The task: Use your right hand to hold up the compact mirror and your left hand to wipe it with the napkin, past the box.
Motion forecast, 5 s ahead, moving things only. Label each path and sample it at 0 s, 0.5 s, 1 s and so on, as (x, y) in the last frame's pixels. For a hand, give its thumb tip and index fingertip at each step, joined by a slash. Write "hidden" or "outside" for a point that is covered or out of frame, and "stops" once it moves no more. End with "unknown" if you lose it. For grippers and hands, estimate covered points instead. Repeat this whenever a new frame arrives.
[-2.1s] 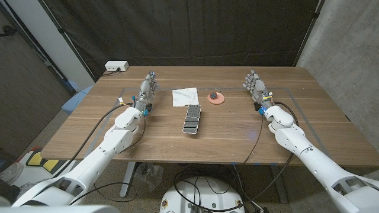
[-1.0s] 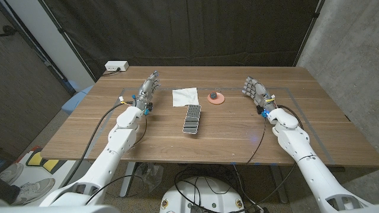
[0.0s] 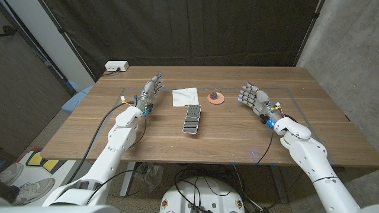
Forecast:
right robot hand: (248, 83)/(243, 87) (245, 88)/(238, 93) (239, 96)/(232, 101) (234, 104)/(225, 112) (228, 114)/(219, 124) (220, 121)/(210, 132) (215, 126)/(205, 138) (209, 128)/(199, 139) (203, 127)/(194, 138) (198, 126)/(190, 137) (193, 125)/(185, 136)

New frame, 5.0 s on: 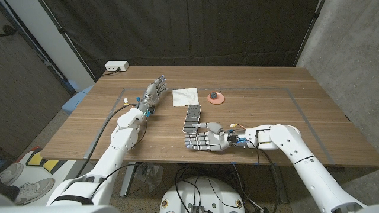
folding compact mirror: (192, 119) (192, 119) (193, 117) (196, 115) (200, 108) (204, 96) (207, 88) (209, 84) (210, 82) stops
left robot hand: (162, 77)/(165, 76) (162, 77)/(164, 77) (162, 77)/(165, 77) (164, 77)/(166, 77) (166, 76)/(168, 76) (169, 75)/(171, 75) (174, 78)/(175, 75) (180, 82)/(179, 75) (183, 87)/(182, 77) (181, 93)/(182, 82) (179, 97)/(182, 87)
right robot hand: (193, 125)/(185, 136) (189, 127)/(181, 136) (189, 125)/(182, 130) (193, 119)/(188, 124) (198, 112)/(193, 117) (202, 103)/(197, 107) (204, 98)/(200, 102) (205, 95)/(201, 100) stops

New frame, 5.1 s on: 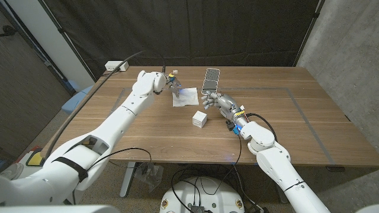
left robot hand: (178, 98)/(182, 88) (178, 98)/(183, 87) (179, 98)/(183, 86) (179, 98)/(183, 85) (183, 98)/(183, 83) (191, 95)/(191, 79) (192, 99)/(195, 83) (192, 100)/(195, 85) (191, 100)/(194, 87) (190, 99)/(192, 89) (188, 97)/(190, 89)

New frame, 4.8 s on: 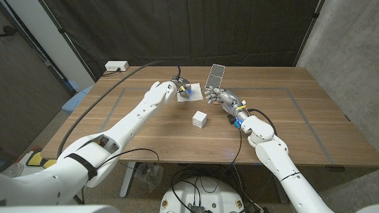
folding compact mirror: (215, 78) (215, 77) (216, 77) (216, 77) (217, 77) (216, 76) (213, 77) (211, 78) (209, 79) (207, 79) (206, 80)
white paper napkin: (189, 93) (188, 92) (187, 92) (187, 93) (189, 87) (190, 76) (192, 67) (196, 63) (199, 63) (203, 64) (206, 66)
left robot hand: (188, 98)/(190, 89) (187, 97)/(189, 90) (185, 96)/(188, 90) (185, 96)/(188, 91) (186, 89)/(189, 85) (188, 79)/(190, 74) (190, 72)/(192, 67) (193, 68)/(194, 63) (197, 69)/(197, 63) (201, 69)/(201, 63) (204, 70)/(204, 65)
right robot hand: (210, 88)/(205, 92) (211, 87)/(205, 92) (211, 87)/(205, 92) (211, 87)/(205, 92) (211, 87)/(206, 92) (210, 88)/(206, 93) (209, 91)/(205, 96) (207, 93)/(204, 98) (205, 94)/(202, 98) stops

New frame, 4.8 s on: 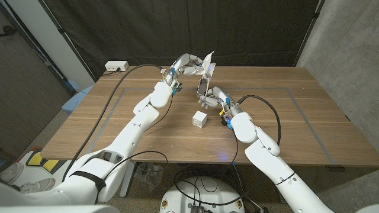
folding compact mirror: (206, 79) (207, 80) (208, 82) (206, 81) (204, 79) (203, 79) (204, 81) (204, 83) (202, 88) (196, 103) (197, 105)
white paper napkin: (205, 64) (208, 70) (208, 74) (206, 70) (204, 66) (202, 63) (206, 68) (208, 70) (207, 69) (202, 62) (198, 63)
left robot hand: (203, 69)/(203, 63) (205, 72)/(207, 67) (205, 78)/(208, 73) (203, 75)/(205, 70) (201, 73)/(202, 67) (199, 70)/(200, 64) (202, 74)/(204, 69) (204, 75)/(206, 70) (204, 74)/(206, 69) (199, 68)/(201, 63) (194, 70)/(196, 65)

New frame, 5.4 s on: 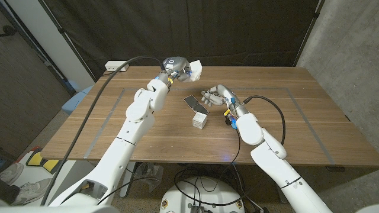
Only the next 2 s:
white paper napkin: (192, 71) (182, 83) (176, 92) (173, 97) (171, 101)
left robot hand: (189, 76)/(191, 72) (180, 85)/(183, 80) (174, 93)/(178, 86) (178, 95)/(178, 86) (181, 96)/(178, 85)
right robot hand: (206, 92)/(202, 93) (207, 86)/(204, 87) (208, 83)/(204, 83) (209, 81)/(205, 81) (209, 79)/(205, 79)

